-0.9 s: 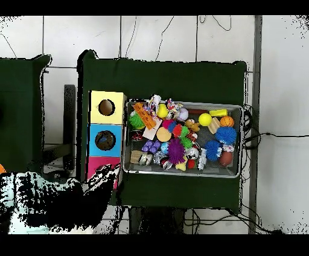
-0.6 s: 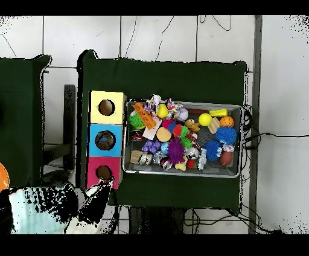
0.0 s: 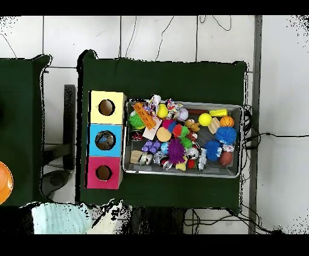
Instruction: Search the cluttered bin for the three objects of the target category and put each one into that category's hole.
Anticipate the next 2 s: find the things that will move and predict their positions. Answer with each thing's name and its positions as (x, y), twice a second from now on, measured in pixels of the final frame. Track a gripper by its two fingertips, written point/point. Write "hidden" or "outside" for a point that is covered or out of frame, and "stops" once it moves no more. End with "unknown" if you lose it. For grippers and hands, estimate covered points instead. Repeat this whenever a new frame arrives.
gripper: outside outside (62, 240)/(62, 240) (75, 218)/(75, 218) (86, 205)/(86, 205)

